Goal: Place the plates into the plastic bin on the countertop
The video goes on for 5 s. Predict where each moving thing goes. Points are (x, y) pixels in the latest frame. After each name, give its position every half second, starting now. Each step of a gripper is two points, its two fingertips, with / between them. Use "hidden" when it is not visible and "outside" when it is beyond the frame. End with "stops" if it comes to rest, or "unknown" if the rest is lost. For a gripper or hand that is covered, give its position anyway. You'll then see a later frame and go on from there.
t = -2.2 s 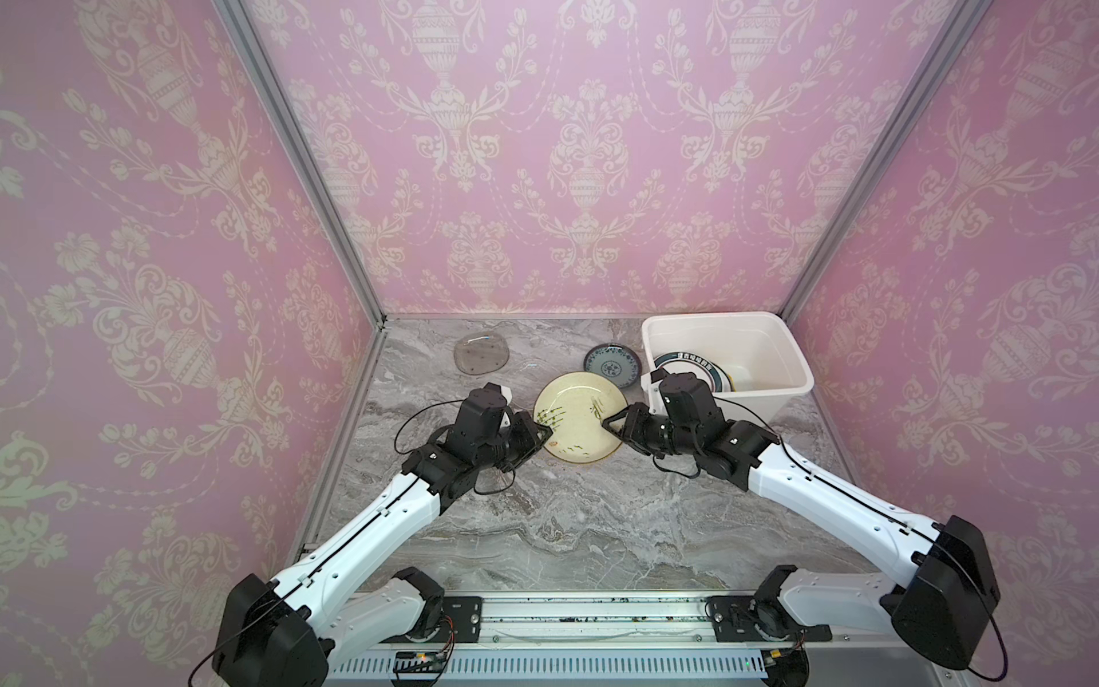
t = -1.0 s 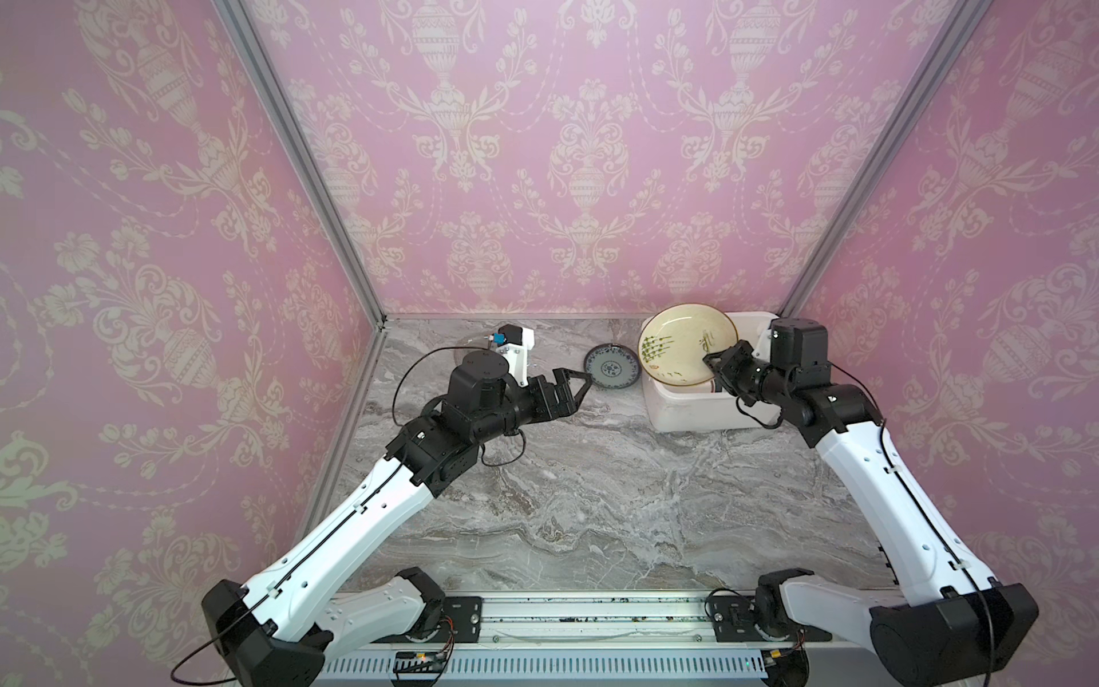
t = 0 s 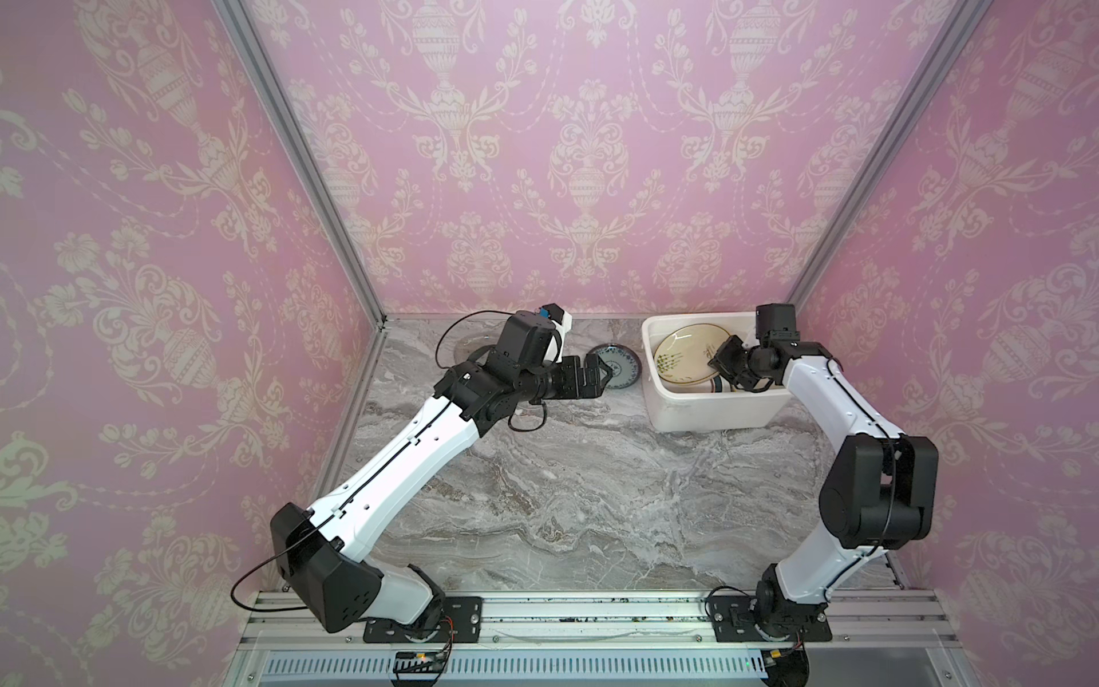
robot's left gripper: (568, 376)/(611, 374) (572, 377)/(615, 374) (572, 378)/(616, 376) (571, 379)/(615, 378) (573, 384)/(616, 383) (568, 390)/(611, 388) (559, 398)/(602, 390) (566, 405)/(599, 387) (582, 382)/(611, 368) (567, 349)/(597, 344) (568, 363)/(592, 359)
robot's right gripper: (710, 362)/(715, 366) (701, 373)/(705, 377) (696, 370)/(701, 373) (693, 367)/(708, 377) (693, 375)/(714, 386) (692, 365)/(722, 380) (705, 335)/(733, 352) (650, 424)/(671, 429) (645, 439)/(663, 446) (633, 450)/(650, 456) (621, 451)/(638, 457)

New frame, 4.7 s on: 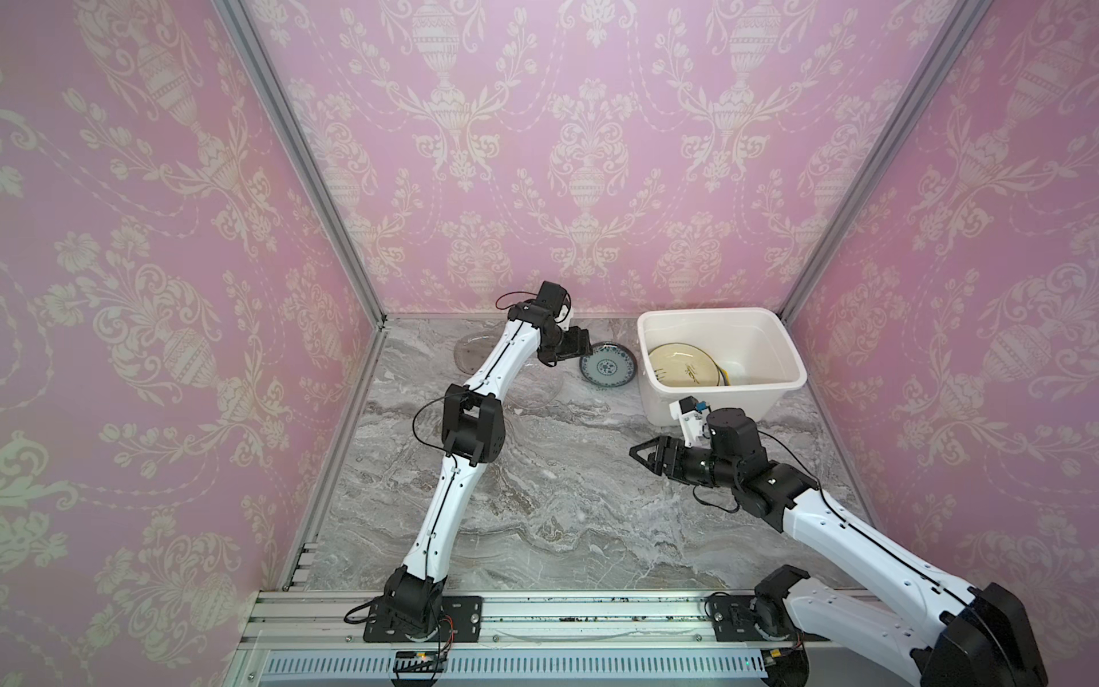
blue patterned plate: (608, 364) (608, 364) (608, 364) (608, 363) (603, 372) (587, 363) (585, 370) (584, 385) (590, 389) (601, 390) (669, 358)
robot's left gripper: (565, 357)/(591, 352) (573, 364)/(593, 360) (581, 369)/(592, 366) (583, 365)/(585, 364) (578, 372)/(579, 371) (558, 364)/(560, 364) (549, 374)/(551, 374) (548, 402)/(549, 401) (551, 406)/(552, 405) (558, 407)/(564, 404) (544, 393)/(572, 378)
robot's right gripper: (630, 452)/(647, 458) (618, 451)/(635, 457) (615, 451)/(633, 457) (615, 450)/(633, 456) (622, 440)/(640, 445) (639, 431)/(658, 437) (647, 408)/(667, 413) (627, 415)/(641, 421) (613, 399)/(621, 403) (617, 389)/(619, 390) (694, 349)/(696, 350)

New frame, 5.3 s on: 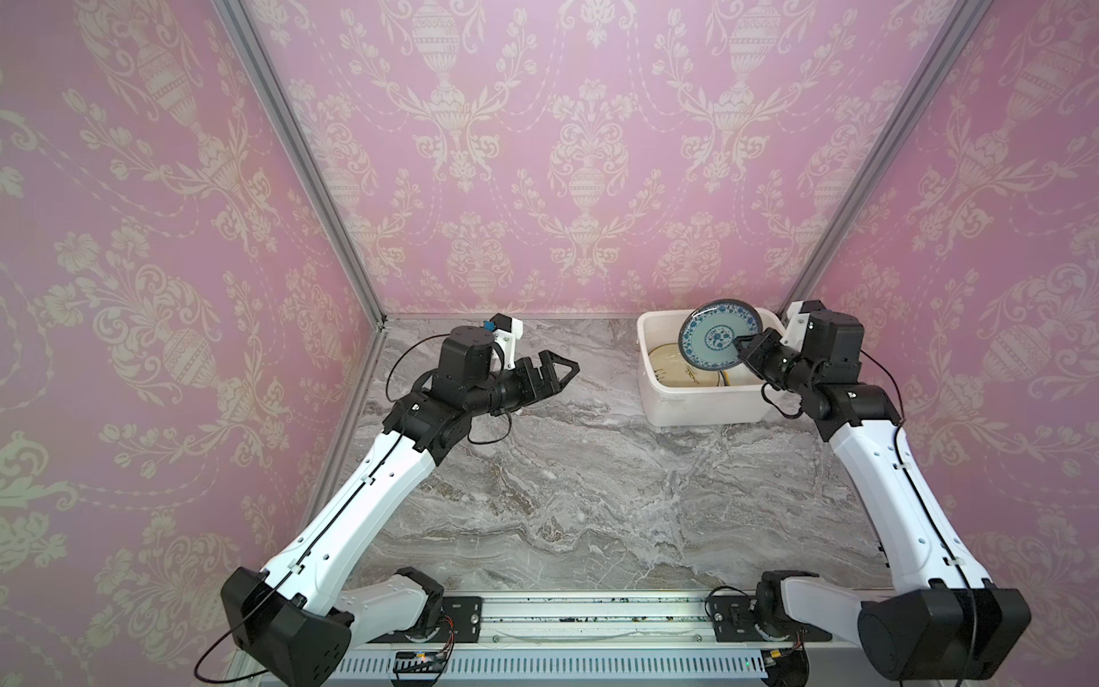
blue patterned plate: (720, 335) (702, 343) (690, 360) (683, 365) stops
robot's left gripper: (545, 383)/(577, 368) (549, 370)/(584, 352) (547, 373)/(582, 354) (548, 375)/(583, 355) (550, 376)/(584, 357) (551, 378)/(584, 359) (520, 376)/(557, 357) (471, 416)/(510, 394) (455, 444)/(492, 419) stops
robot's right gripper: (736, 340)/(738, 342) (717, 345)/(719, 347) (702, 360)/(704, 361) (697, 356)/(709, 364) (690, 369)/(707, 376) (693, 363)/(720, 371) (699, 321)/(724, 331) (629, 373)/(651, 375) (561, 388)/(587, 389) (547, 404)/(571, 406) (548, 397)/(565, 403)

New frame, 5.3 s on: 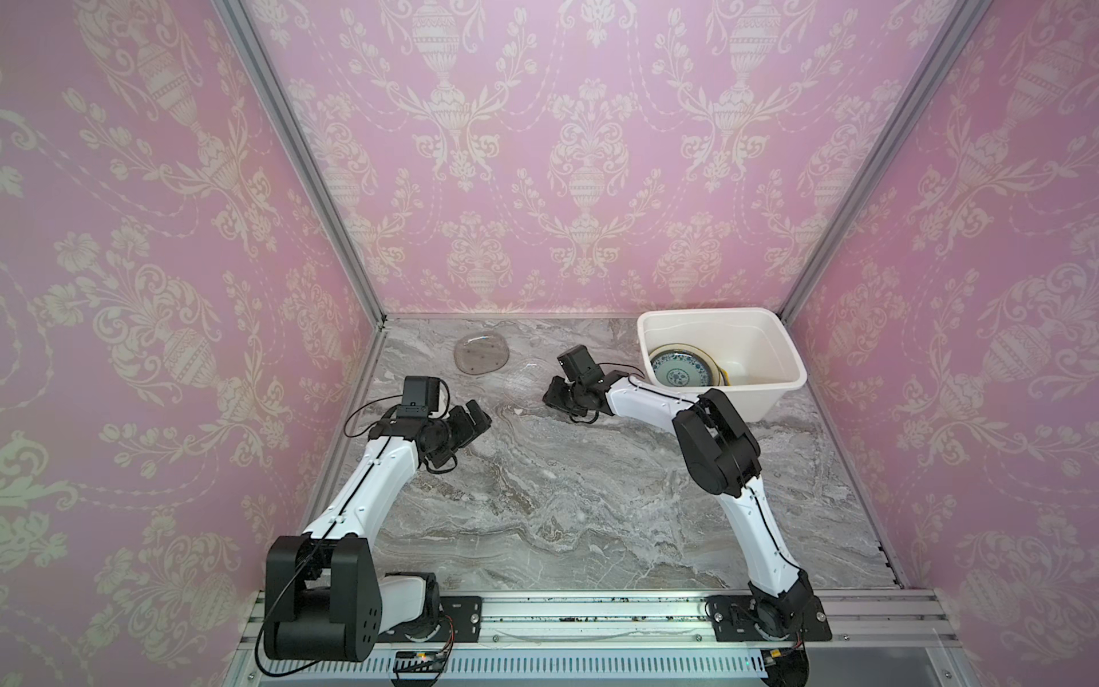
clear glass plate: (522, 393) (522, 390) (529, 393) (537, 382) (604, 344) (679, 334) (694, 345) (689, 358) (684, 365) stops
robot's left gripper: (457, 447)/(490, 421) (456, 445)/(489, 419) (451, 434)/(485, 409) (445, 423)/(479, 397) (485, 387)/(525, 373) (553, 380)/(599, 382) (584, 383)/(630, 390) (585, 382)/(631, 391) (586, 385)/(632, 393) (586, 385)/(632, 394) (542, 385)/(588, 381)
robot's right gripper: (544, 398)/(556, 402) (546, 398)/(548, 398) (552, 401)/(553, 402) (558, 388)/(558, 388) (631, 345)/(632, 345) (710, 360)/(711, 361) (720, 353)/(721, 353) (715, 370)/(716, 371) (713, 369)/(717, 371) (713, 369)/(717, 371) (700, 344)/(717, 355)

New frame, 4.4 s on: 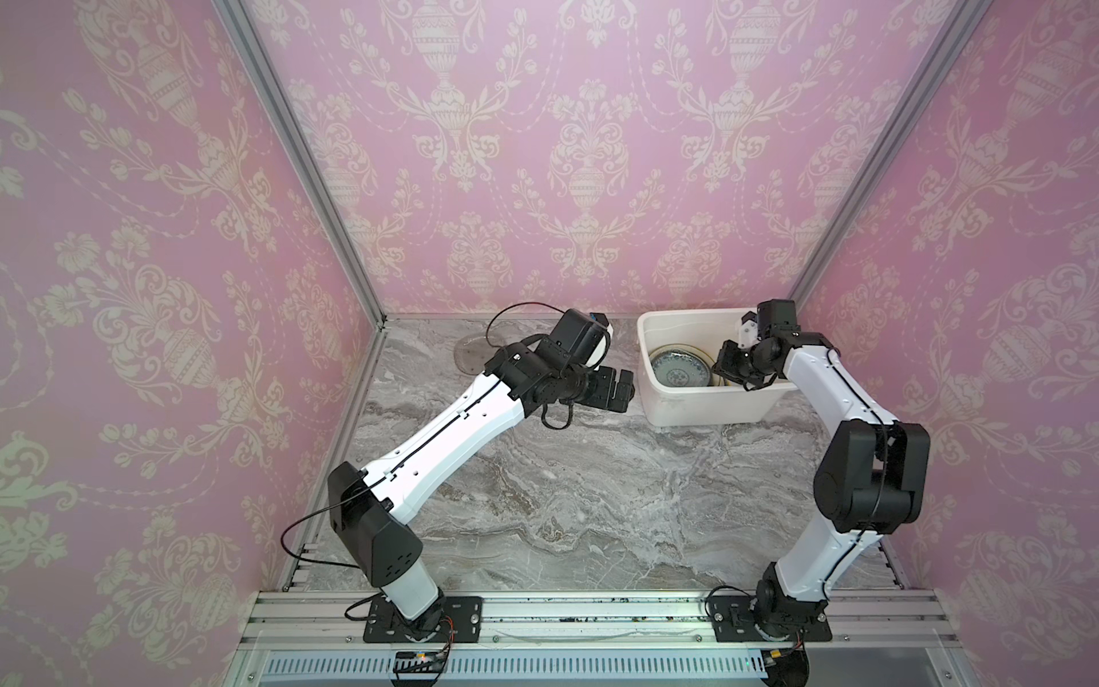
smoky glass plate: (481, 354) (481, 354) (481, 354) (481, 354) (481, 354) (481, 354) (481, 355) (481, 373) (521, 391) (558, 408) (574, 415)
robot's left gripper: (586, 385)/(632, 394) (564, 383)/(610, 386) (463, 388)/(497, 363) (439, 385)/(469, 366) (449, 374)/(470, 362) (453, 364)/(463, 360) (456, 362)/(457, 362) (451, 385)/(452, 384) (482, 393)/(483, 393) (526, 421)/(527, 420) (539, 426)/(540, 426)
robot's right gripper: (713, 369)/(717, 371) (701, 357)/(717, 366) (637, 338)/(654, 342) (575, 418)/(594, 407) (554, 442)/(569, 423) (542, 440)/(557, 422) (533, 436)/(548, 419) (541, 427)/(560, 412) (585, 382)/(607, 378) (589, 404)/(608, 406) (603, 409)/(606, 409)

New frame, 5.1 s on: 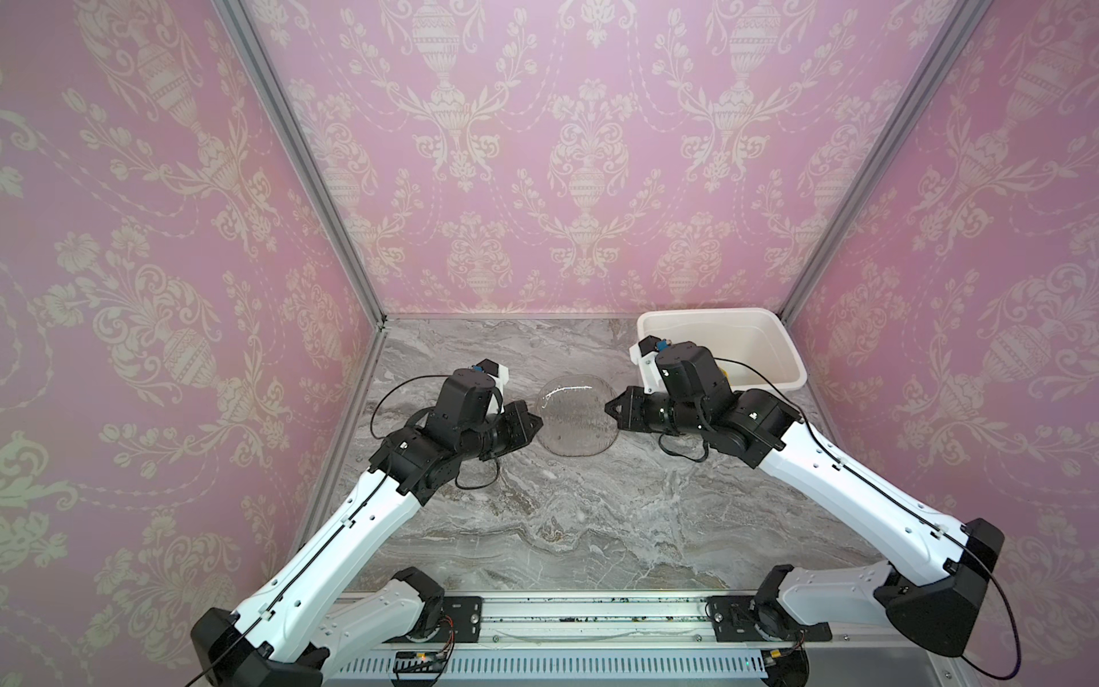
smoky glass plate: (577, 416) (603, 400) (708, 333) (709, 347) (697, 362) (689, 368) stops
robot's left gripper: (541, 424)/(542, 423) (536, 408)/(560, 399) (544, 383)/(579, 375) (572, 364)/(609, 362) (579, 373)/(615, 370) (582, 370)/(618, 366) (581, 370)/(618, 366) (526, 350)/(571, 346) (394, 418)/(445, 399) (377, 464)/(421, 444) (384, 444)/(427, 426)
robot's right gripper: (607, 408)/(607, 408) (636, 392)/(637, 392) (739, 330)/(740, 330) (739, 347)/(740, 348) (728, 361)/(729, 362) (716, 362)/(722, 364) (711, 359)/(726, 364) (708, 329)/(734, 331) (717, 400)/(745, 400) (713, 428)/(745, 428) (699, 414)/(728, 412)

